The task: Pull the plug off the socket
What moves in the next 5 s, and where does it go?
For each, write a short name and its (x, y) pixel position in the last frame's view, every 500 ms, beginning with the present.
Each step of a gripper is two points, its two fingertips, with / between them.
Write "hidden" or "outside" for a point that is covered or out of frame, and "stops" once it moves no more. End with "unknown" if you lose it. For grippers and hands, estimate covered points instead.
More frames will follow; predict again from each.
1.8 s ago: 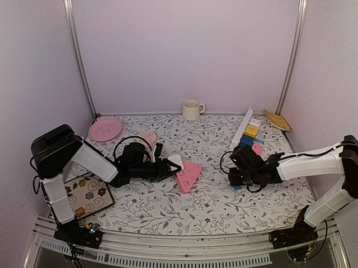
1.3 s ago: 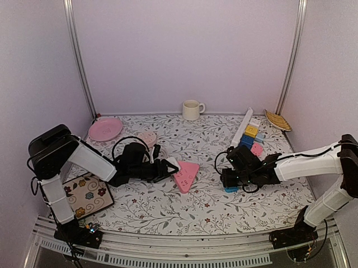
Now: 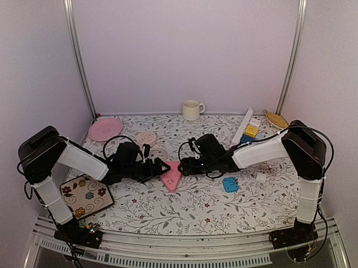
pink triangular socket: (172, 175) (172, 175) (171, 175) (172, 175) (173, 175) (174, 175) (175, 175) (177, 175) (180, 176) stops
flat white plug: hidden hidden (158, 168) (159, 166) (161, 164) (163, 163) (166, 154) (162, 148) (151, 149) (143, 158) (141, 171)
robot's left gripper: (156, 174)/(169, 168) (148, 171)/(160, 165) (152, 173)/(162, 163) (155, 171)/(159, 166) (157, 167)/(158, 166) (160, 167)/(160, 165) (163, 158)/(164, 157) (160, 154)/(161, 153) (148, 151)/(149, 150) (142, 157)/(144, 157) (138, 173)/(140, 173)
robot's right gripper: (179, 169)/(195, 167) (176, 169)/(192, 167) (176, 170)/(191, 168) (175, 171)/(191, 169) (175, 171)/(191, 169) (175, 171)/(191, 169) (176, 170)/(192, 169) (179, 171)/(195, 169) (190, 162)/(207, 161) (206, 156)/(224, 157) (214, 154)/(231, 155)

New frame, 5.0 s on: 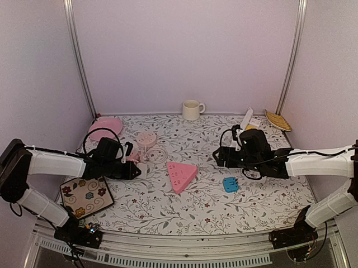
pink triangular socket: (181, 176) (181, 176) (181, 176) (181, 176) (181, 176) (181, 176) (180, 176) (172, 179) (164, 182) stops
flat white plug: (141, 171) (150, 171) (155, 170) (155, 170) (155, 170) (155, 170) (155, 170) (150, 169) (144, 167) stops
long white power strip: (241, 131) (241, 131) (241, 131) (241, 131) (241, 131) (237, 138) (221, 151) (190, 165) (183, 170) (185, 171) (186, 170)
dark blue cube adapter: hidden hidden (246, 143) (246, 143) (246, 143) (245, 147) (233, 157) (206, 174) (199, 179) stops
yellow cube adapter: (251, 132) hidden hidden hidden (251, 133) hidden hidden hidden (191, 164) (194, 162) (196, 161)
white cube adapter: (255, 123) (255, 123) (255, 123) hidden hidden hidden hidden hidden hidden (190, 149) (194, 148)
flat pink plug: hidden hidden hidden (257, 149) (257, 149) (256, 151) (243, 158) (217, 172) (211, 177) stops
pale blue charger plug: hidden hidden hidden hidden (260, 137) (255, 139) (251, 141) hidden (201, 162) (205, 162) (208, 162)
robot's left gripper: (138, 173)/(140, 173) (127, 167)/(143, 165) (128, 151)/(144, 148) (136, 147)/(151, 144) (137, 146)/(153, 143) (138, 145)/(153, 141) (139, 145)/(154, 140) (149, 155)/(164, 151) (164, 158)/(180, 155) (174, 157)/(189, 156) (178, 157)/(194, 158)
robot's right gripper: (213, 154)/(231, 155) (216, 152)/(235, 154) (230, 141)/(249, 145) (238, 119)/(256, 124) (236, 119)/(252, 122) (236, 125)/(246, 126) (218, 140)/(225, 141) (177, 159)/(188, 159) (192, 149)/(208, 149) (202, 169)/(217, 168) (206, 163)/(221, 163)

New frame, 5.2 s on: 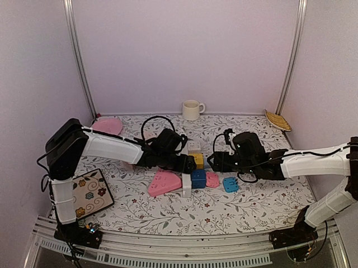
pink triangular socket: (164, 182) (147, 180) (147, 181) (147, 181) (147, 182) (147, 182) (147, 182) (149, 183) (150, 185) stops
long white power strip: (186, 170) (182, 161) (183, 162) (183, 162) (182, 162) (182, 162) (182, 162) (184, 163) (186, 165) stops
dark blue cube adapter: (198, 179) (186, 175) (185, 174) (184, 172) (183, 171) (184, 171) (184, 172) (186, 173) (189, 175) (192, 178) (191, 178)
white cube adapter: (194, 147) (204, 148) (202, 145) (202, 143) (202, 142) (202, 142) (202, 142) (203, 143) (204, 145) (205, 148) (205, 148)
flat pink plug: (212, 179) (196, 181) (196, 178) (196, 174) (195, 172) (196, 170) (197, 171) (199, 172) (203, 168) (209, 156) (229, 157)
pale blue charger plug: (208, 162) (206, 164) (204, 159) (204, 155) (203, 153) (204, 153) (204, 154) (205, 154) (207, 155) hidden hidden
robot's left gripper: (179, 164)/(195, 167) (177, 162)/(182, 162) (175, 164)/(179, 162) (177, 165)/(180, 162) (177, 165)/(180, 162) (177, 165)/(180, 162) (177, 165)/(180, 162) (177, 166)/(181, 163) (180, 168)/(183, 165) stops
robot's right gripper: (208, 159)/(224, 159) (211, 161)/(226, 161) (203, 165)/(217, 165) (194, 174)/(209, 177) (191, 170)/(199, 175) (197, 168)/(201, 171) (196, 170)/(198, 172) (198, 170)/(199, 172) (202, 171)/(203, 173) (210, 153)/(209, 156) (229, 152)/(230, 154)

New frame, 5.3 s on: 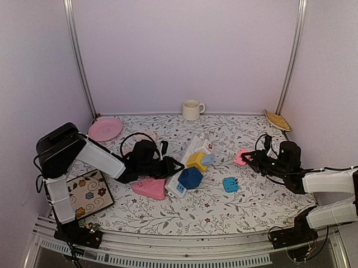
yellow cube adapter: (197, 162) (196, 162) (196, 162) (197, 162) (197, 164) (199, 165) (201, 167) (205, 165) (208, 162) (210, 159) (208, 158)
flat pink plug: (243, 157) (240, 165) (235, 167) (235, 167) hidden hidden hidden hidden hidden (235, 167) (235, 167)
pale blue charger plug: (208, 160) (208, 160) (208, 160) (208, 161) (209, 163) (211, 166) (212, 168) (217, 165) (221, 162) (222, 160) (220, 158)
robot's left gripper: (178, 169)/(182, 167) (177, 169)/(182, 167) (177, 169)/(182, 167) (178, 169)/(182, 167) (179, 169)/(184, 168) (181, 169)/(186, 168) (181, 169)/(187, 169) (180, 169)/(185, 169) (174, 165)/(180, 165) (174, 168)/(186, 167) (177, 156)/(192, 155)
robot's right gripper: (242, 155)/(244, 157) (240, 160)/(246, 165) (241, 155)/(251, 162) (225, 153)/(234, 160) (213, 163)/(220, 169) (209, 164)/(214, 170) (212, 166)/(215, 169) (217, 164)/(220, 167) (221, 161)/(224, 164) (222, 158)/(225, 161) (221, 158)/(224, 160)

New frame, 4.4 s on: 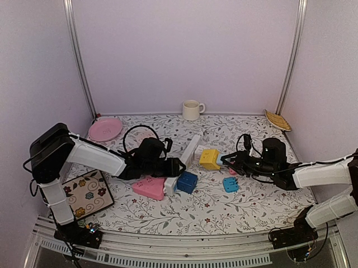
yellow cube adapter: (210, 159) (208, 159) (203, 154) (200, 154) (195, 154) (176, 152) (166, 140) (166, 137) (167, 140) stops
pale blue charger plug: (222, 160) (221, 159) (215, 155) (211, 154) (209, 154) (208, 149) (209, 161) (210, 175) (212, 181) stops
robot's left gripper: (174, 168)/(184, 167) (176, 157)/(192, 155) (188, 155)/(202, 155) (190, 155)/(203, 156) (190, 157)/(200, 158) (168, 155)/(180, 155) (154, 142)/(166, 142) (158, 137)/(169, 137) (156, 137)/(173, 137) (162, 141)/(181, 143) (175, 151)/(194, 156)
robot's right gripper: (222, 158)/(225, 161) (221, 159)/(224, 161) (214, 154)/(217, 156) (210, 153)/(213, 154) (207, 155)/(212, 156) (207, 150)/(211, 151) (206, 163)/(211, 164) (207, 177)/(212, 178) (209, 180)/(215, 182) (209, 176)/(220, 178) (211, 167)/(226, 171)

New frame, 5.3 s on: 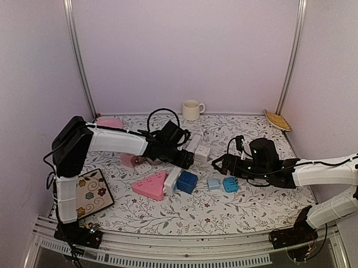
long white power strip: (183, 164) (181, 164) (177, 168) (186, 165) (195, 171) (194, 169) (194, 171) (194, 171) (194, 169) (192, 167) (179, 161)
dark blue cube adapter: (187, 182) (184, 181) (178, 187) (186, 187) (191, 196) (192, 196) (193, 196) (192, 196) (192, 194) (192, 191) (183, 184)
white cube adapter: (202, 154) (204, 155) (201, 156) (213, 151) (222, 160) (222, 157) (221, 159) (221, 159) (220, 157) (216, 154) (216, 155)
robot's left gripper: (177, 157)/(192, 163) (184, 160)/(190, 162) (177, 163)/(182, 164) (191, 160)/(197, 162) (197, 166)/(203, 169) (195, 163)/(201, 166) (195, 165)/(200, 168) (194, 166)/(200, 168) (194, 163)/(199, 166) (191, 163)/(197, 165) (172, 155)/(178, 156)
robot's right gripper: (213, 163)/(228, 167) (213, 163)/(229, 167) (215, 161)/(230, 167) (218, 153)/(228, 161) (222, 154)/(229, 162) (224, 152)/(228, 159) (223, 154)/(228, 161) (222, 154)/(228, 161) (221, 152)/(227, 159) (215, 150)/(222, 156) (217, 151)/(222, 156)

